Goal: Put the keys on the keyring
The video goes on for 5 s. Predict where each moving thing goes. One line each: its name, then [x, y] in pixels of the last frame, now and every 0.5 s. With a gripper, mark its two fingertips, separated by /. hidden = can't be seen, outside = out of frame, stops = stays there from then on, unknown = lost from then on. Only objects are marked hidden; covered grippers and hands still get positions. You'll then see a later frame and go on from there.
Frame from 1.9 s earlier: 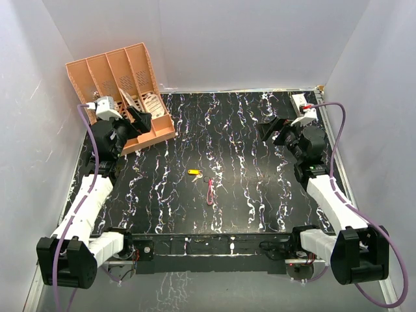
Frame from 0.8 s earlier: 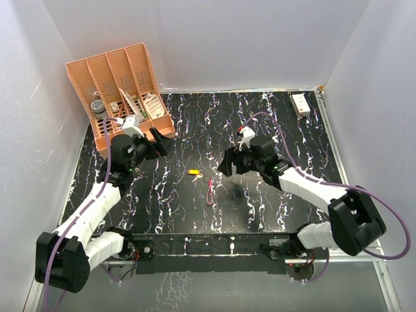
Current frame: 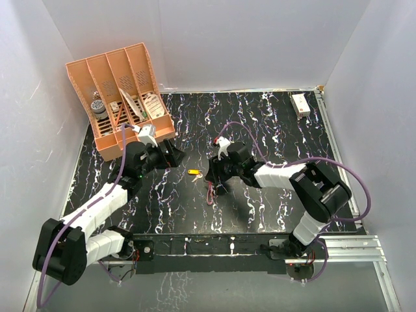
keyring with pink strap: [209, 190] [209, 190] [210, 184] [209, 170] [213, 171] [221, 173] [225, 174] [228, 174] stops
robot's left gripper: [169, 154]/[186, 153] [169, 155]/[186, 154] [171, 153]/[188, 153] [182, 149]/[195, 151] [180, 158]/[195, 158] [184, 168]/[200, 171] [188, 165]/[200, 169] [195, 168]/[203, 172] [196, 169]/[202, 172] [193, 165]/[203, 171] [190, 168]/[202, 175]
robot's right gripper: [206, 177]/[212, 174] [207, 176]/[208, 175] [207, 164]/[208, 164] [211, 155]/[211, 154] [217, 156]/[218, 156] [225, 160]/[226, 159] [230, 162]/[230, 162] [231, 163]/[232, 163] stops

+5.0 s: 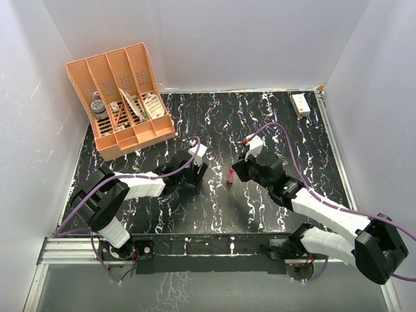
key with yellow tag: [195, 174] hidden hidden [197, 173] [201, 169] [200, 161] [205, 159] [206, 157] [207, 157] [209, 154] [208, 152]
keyring with pink strap: [231, 175] [230, 175] [231, 175] [231, 175] [229, 176] [225, 178] [218, 178] [215, 172] [214, 165] [211, 162] [215, 162]
robot's left gripper: [190, 168]/[202, 175] [193, 169]/[202, 175] [195, 171]/[199, 174] [196, 170]/[196, 170] [196, 169]/[197, 169] [201, 157]/[202, 157] [205, 154]/[205, 155] [207, 154]/[208, 154] [208, 153]/[209, 153] [210, 148]/[211, 149] [208, 147]/[209, 147]
robot's right gripper: [233, 165]/[233, 165] [233, 165]/[234, 165] [233, 165]/[234, 164] [233, 166]/[234, 165] [232, 166]/[233, 166] [225, 170]/[225, 170] [222, 167]/[222, 167] [219, 160]/[220, 160] [217, 156]/[218, 155] [215, 152]/[216, 152] [218, 152]/[219, 152]

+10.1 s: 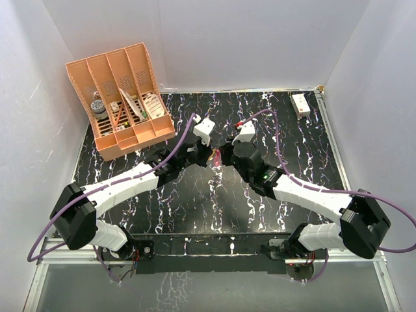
key with yellow tag: [212, 156] [214, 158] [216, 156] [217, 153] [217, 151] [215, 150] [213, 149] [213, 148] stops
keyring with pink strap: [217, 157] [220, 156] [221, 153] [221, 151] [220, 150] [218, 149] [217, 148] [216, 146] [216, 145] [217, 146] [221, 149]
robot's left gripper: [212, 151]/[212, 151] [213, 153]/[214, 153] [217, 152]/[217, 153] [212, 152]/[220, 156] [207, 147]/[218, 153] [211, 146]/[224, 155] [207, 144]/[221, 155] [212, 144]/[223, 153] [215, 142]/[222, 149] [218, 143]/[224, 149] [220, 143]/[223, 146]
robot's right gripper: [220, 147]/[221, 147] [224, 146]/[225, 146] [225, 143]/[226, 143] [224, 142]/[225, 142] [224, 140]/[224, 140] [222, 141]/[223, 141] [223, 138]/[223, 138] stops

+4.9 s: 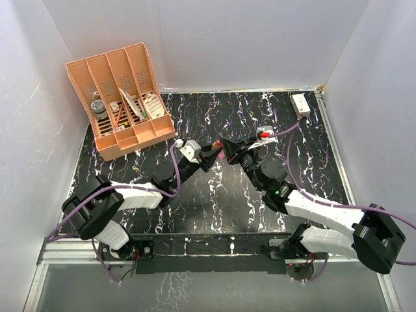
key with yellow tag: [215, 146] [217, 146] [220, 146] [219, 150] [223, 151] [225, 151] [223, 152] [222, 153] stops
robot's left gripper: [220, 143]/[223, 146] [222, 144]/[223, 145] [226, 147]/[227, 148] [217, 146]/[228, 159] [209, 133]/[217, 138] [211, 135]/[216, 138] [215, 139]/[219, 143] [218, 141]/[220, 144] [219, 139]/[221, 141] stops

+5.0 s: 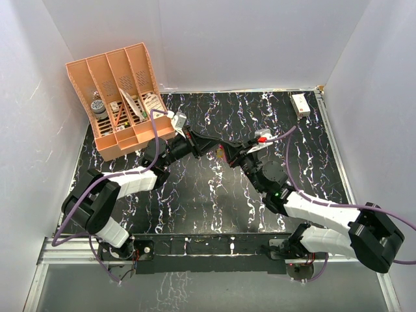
key with yellow tag: [219, 153] [218, 150] [218, 147] [216, 144] [214, 141] [214, 142] hidden hidden hidden hidden hidden
keyring with pink strap: [222, 150] [221, 147] [219, 143] [217, 141] [214, 139] [212, 142] [213, 142] [219, 144] [222, 142] [225, 140] [227, 142]
robot's left gripper: [220, 140]/[220, 140] [219, 140]/[219, 140] [217, 136]/[217, 136] [215, 133]/[215, 133] [213, 131]/[214, 131] [213, 132]/[214, 132] [214, 131]/[215, 131] [216, 134]/[217, 134] [221, 135]/[221, 136] [224, 140]/[224, 140] [226, 144]/[226, 144]
robot's right gripper: [221, 140]/[223, 140] [223, 141]/[229, 139] [218, 149]/[224, 147] [211, 146]/[218, 144] [208, 144]/[215, 142] [213, 143]/[218, 142] [217, 141]/[218, 141] [221, 143]/[223, 143] [226, 142]/[227, 141] [230, 141]/[231, 140] [232, 141]/[233, 140]

